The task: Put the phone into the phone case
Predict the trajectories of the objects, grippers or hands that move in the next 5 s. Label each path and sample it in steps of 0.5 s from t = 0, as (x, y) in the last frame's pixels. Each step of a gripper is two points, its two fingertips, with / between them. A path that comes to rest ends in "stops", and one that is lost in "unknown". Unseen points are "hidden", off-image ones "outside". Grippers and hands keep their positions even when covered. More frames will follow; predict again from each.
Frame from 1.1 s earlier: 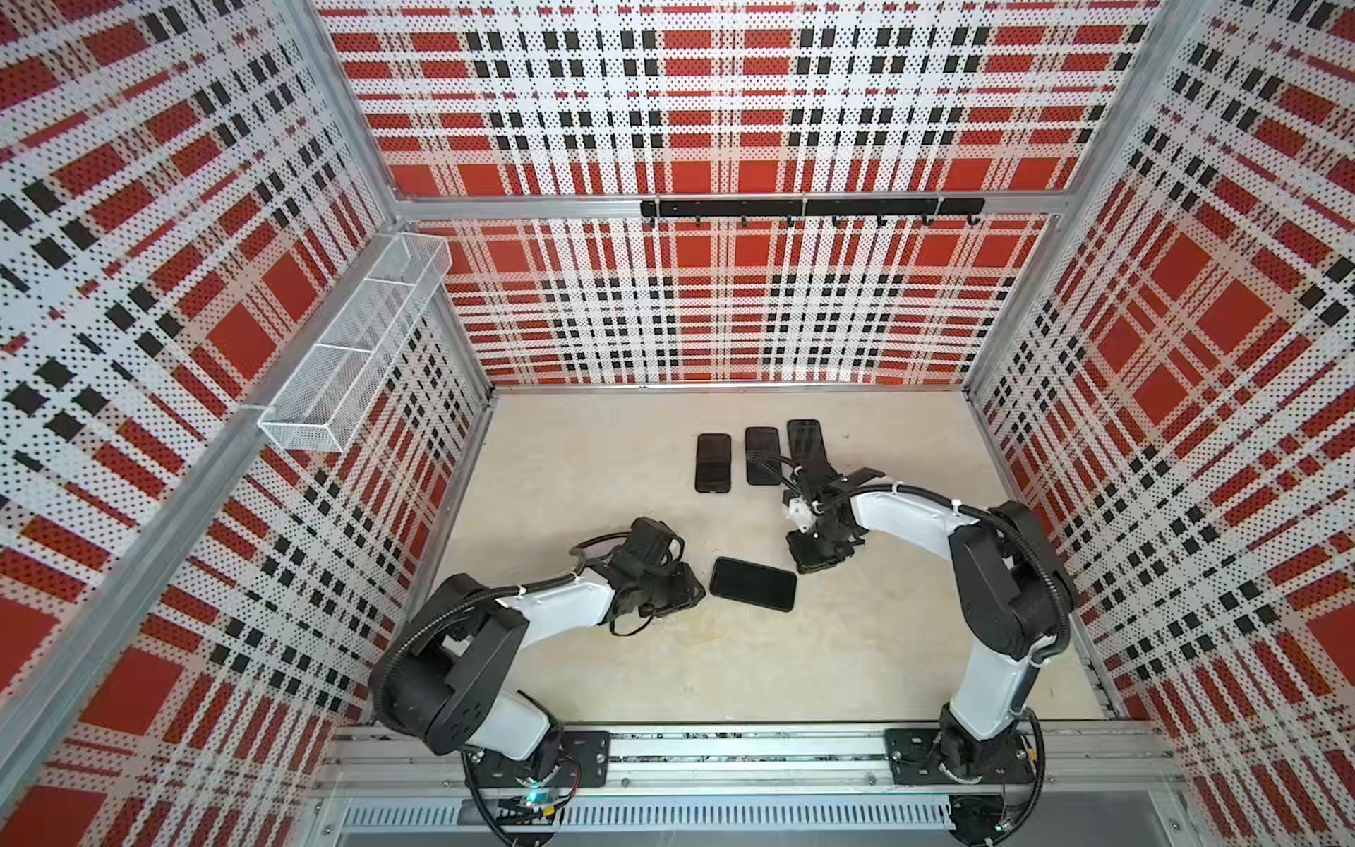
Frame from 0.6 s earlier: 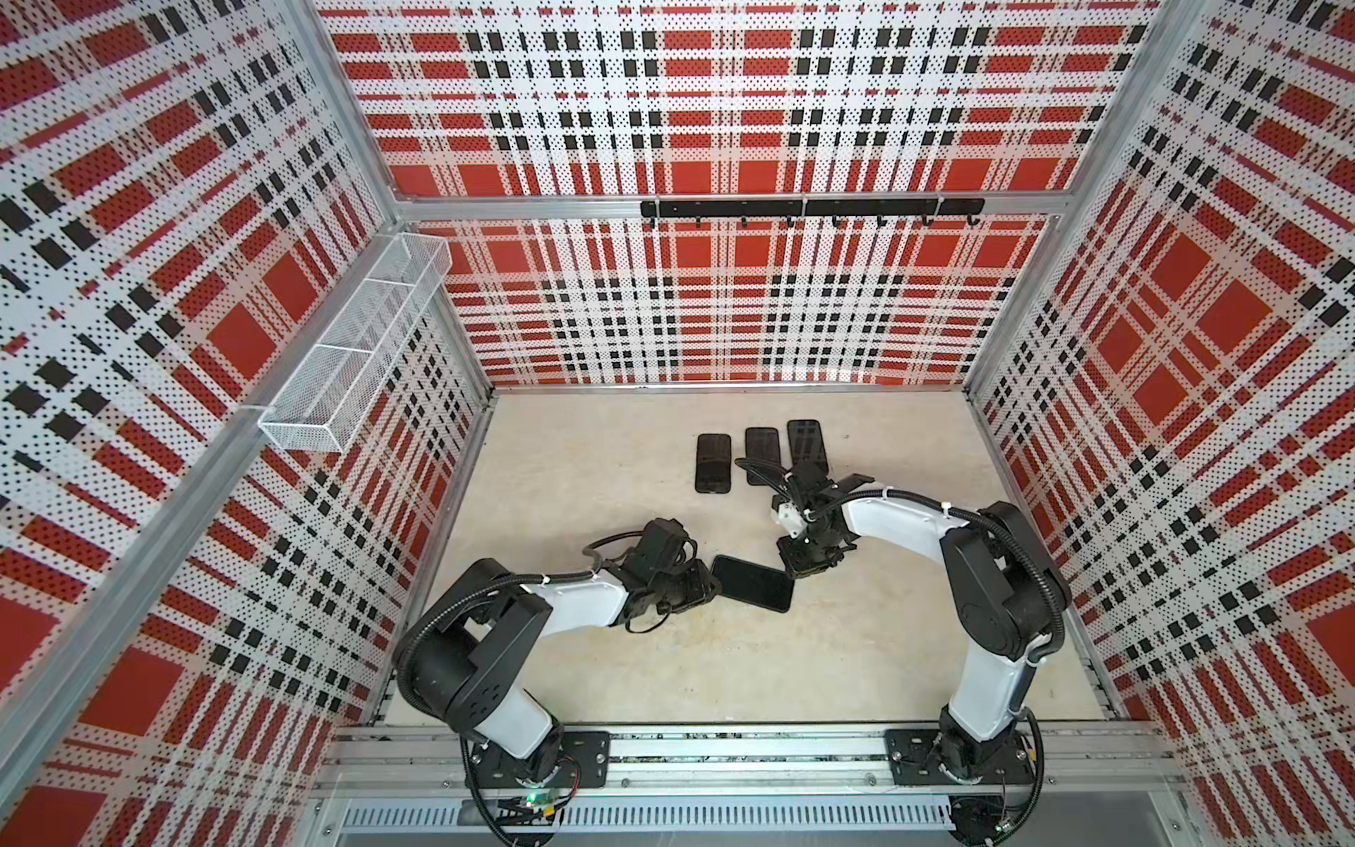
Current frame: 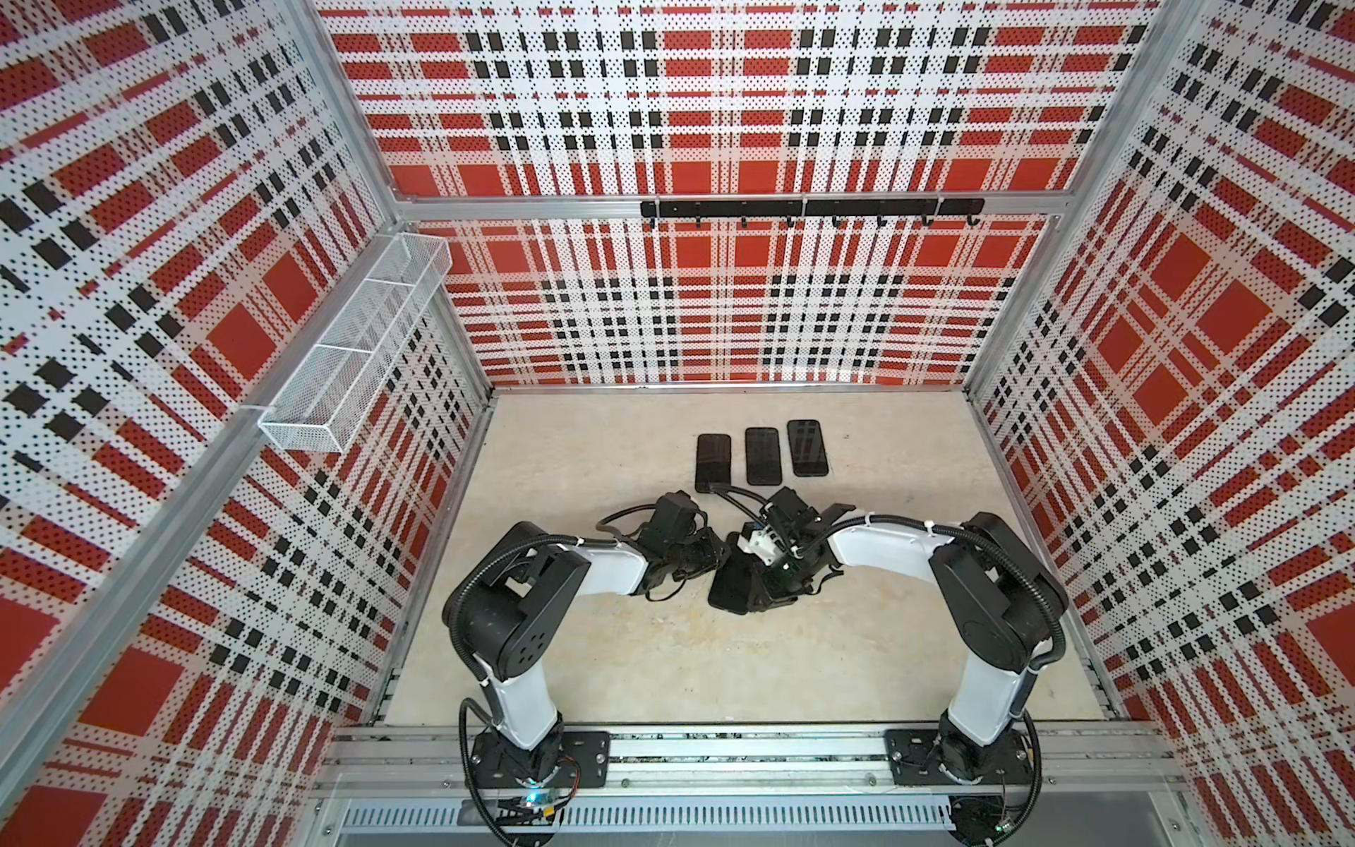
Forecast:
black phone in case: (737, 574) (737, 574) (737, 574) (737, 574) (735, 572) (715, 559) (675, 520) (659, 465) stops
robot's left gripper: (719, 556)/(730, 551) (694, 548)/(730, 541) (709, 550)/(756, 568) (710, 572)/(753, 598) (710, 571)/(749, 591) (707, 568)/(742, 581) (638, 515)/(675, 514) (641, 470)/(674, 466) (653, 472)/(685, 470) (653, 468)/(693, 465) (638, 457)/(683, 454)
robot's right gripper: (750, 607)/(756, 606) (776, 554)/(788, 554) (799, 542)/(838, 545) (800, 548)/(845, 551) (802, 553)/(846, 555) (810, 542)/(855, 546) stops

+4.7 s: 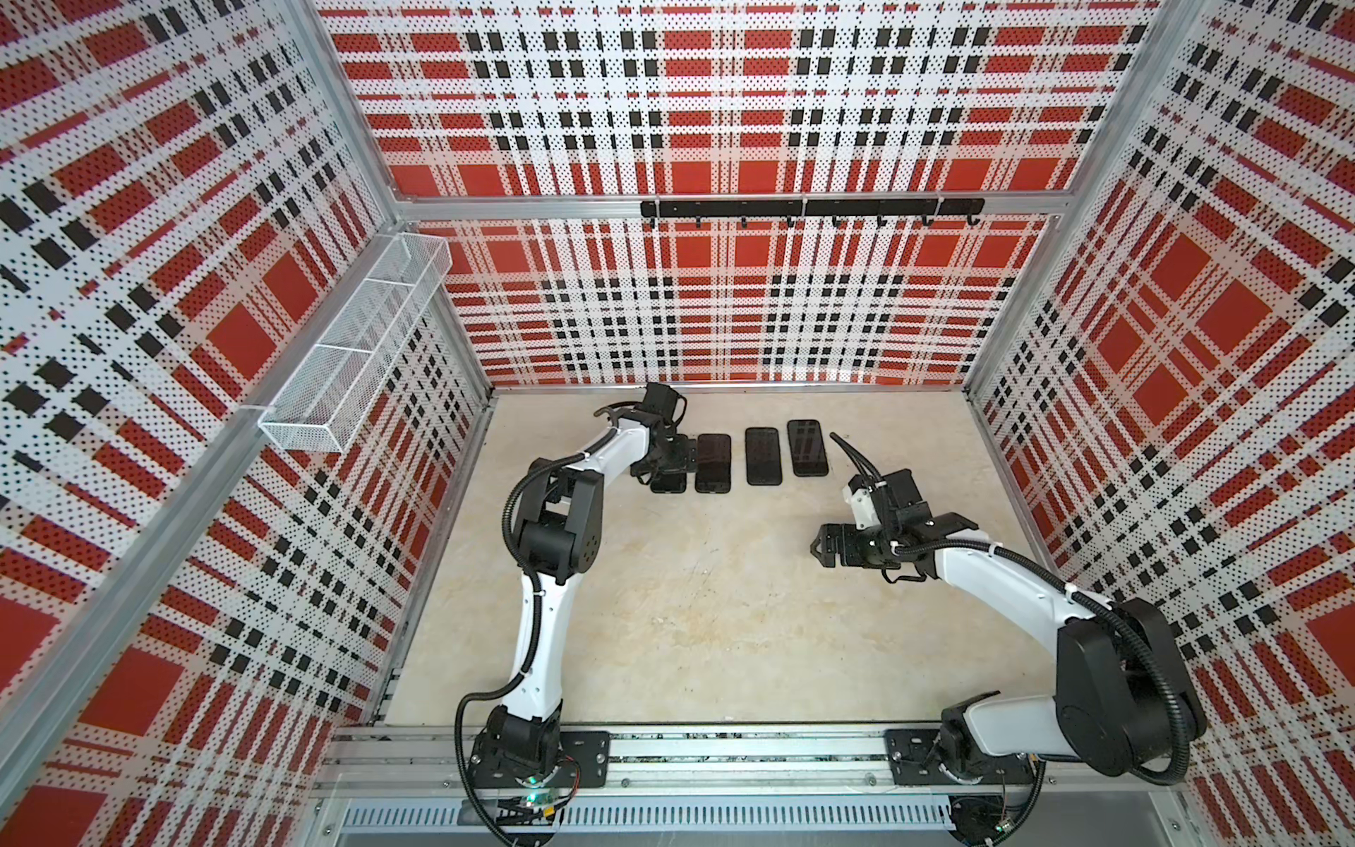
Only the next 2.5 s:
robot's left gripper: (653, 467)/(693, 464) (594, 431)/(646, 422) (501, 519)/(555, 496) (483, 531)/(534, 504) (503, 509)/(555, 489) (500, 506)/(553, 486)
robot's right gripper: (814, 549)/(858, 551) (830, 516)/(881, 514) (871, 513)/(927, 512) (885, 510)/(942, 512) (889, 492)/(946, 497) (895, 494)/(951, 501)

